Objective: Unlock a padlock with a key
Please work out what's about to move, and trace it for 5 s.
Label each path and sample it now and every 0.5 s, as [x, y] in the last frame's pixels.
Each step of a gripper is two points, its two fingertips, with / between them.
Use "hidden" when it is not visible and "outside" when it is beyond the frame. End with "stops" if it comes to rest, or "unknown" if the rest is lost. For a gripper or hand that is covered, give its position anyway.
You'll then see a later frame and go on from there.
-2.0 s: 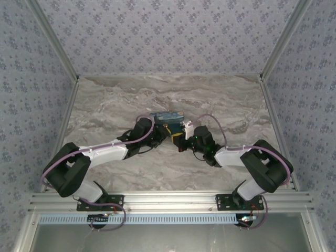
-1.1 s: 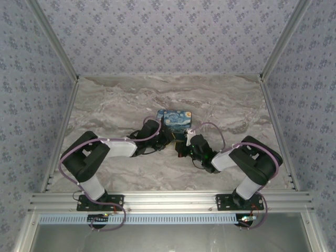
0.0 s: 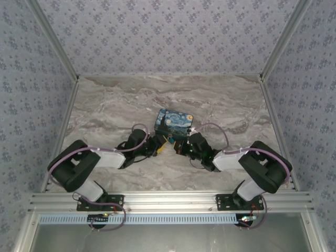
robot's left gripper: [163, 145]/[167, 139] [170, 145]/[172, 140] [171, 142]/[173, 138] [172, 140]/[172, 138] [172, 139]/[172, 138] stops
robot's right gripper: [174, 144]/[174, 144] [174, 144]/[174, 144] [174, 144]/[174, 144] [174, 143]/[175, 144] [173, 142]/[176, 143] [179, 142]/[188, 140] [178, 149]/[185, 137] [179, 148]/[181, 139] [176, 144]/[178, 137] [174, 142]/[176, 137] [174, 140]/[174, 139]

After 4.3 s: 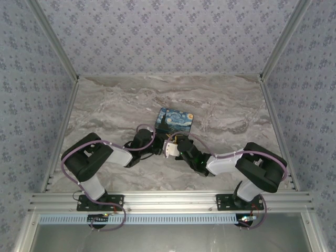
blue Starry Night box: [174, 123] [174, 123] [174, 123] [174, 122] [174, 121] [174, 120] [174, 120] [174, 120] [173, 122] [169, 123] [167, 124]
robot's left gripper: [170, 138]/[171, 137] [170, 138]/[171, 137] [170, 137]/[171, 136] [170, 137]/[170, 136] [169, 137]/[170, 134] [150, 134]/[154, 125] [139, 115]/[150, 106] [153, 117]/[166, 112] [152, 119]/[163, 115] [146, 127]/[157, 121] [144, 131]/[155, 125]

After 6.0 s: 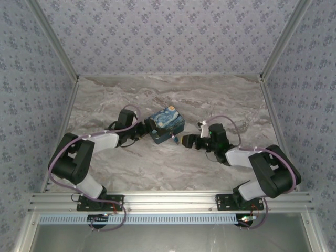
small blue padlock: [175, 139] hidden [174, 141] [173, 141] [172, 141] [171, 141] [171, 141] [171, 140] [173, 139] [178, 137] [184, 140]
small metal key: [178, 143] hidden [174, 145] [172, 145] [171, 145] [170, 145] [169, 145] [169, 145] [171, 144] [176, 142] [183, 145]
robot's right gripper: [181, 138]/[189, 138] [171, 133]/[178, 131] [167, 137]/[172, 135] [169, 138]/[173, 137] [170, 137]/[174, 136] [169, 136]/[174, 135] [170, 136]/[172, 135] [172, 136]/[172, 136] [175, 135]/[176, 135] [179, 131]/[179, 131] [190, 138]/[190, 138]

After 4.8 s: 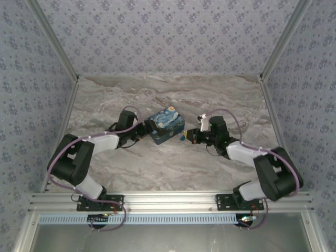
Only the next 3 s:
small blue padlock: [183, 137] [187, 146] [192, 154] [195, 161] stops
small metal key: [181, 142] [186, 151] [192, 159] [196, 166] stops
robot's left gripper: [144, 133]/[155, 126] [144, 126]/[155, 119] [132, 126]/[145, 119] [117, 128]/[133, 122] [95, 130]/[113, 124] [88, 133]/[108, 128] [86, 130]/[105, 125]
robot's right gripper: [185, 133]/[185, 133] [197, 152]/[197, 152] [197, 160]/[198, 160] [193, 154]/[197, 154] [216, 127]/[233, 130] [228, 130]/[246, 133] [223, 124]/[240, 124]

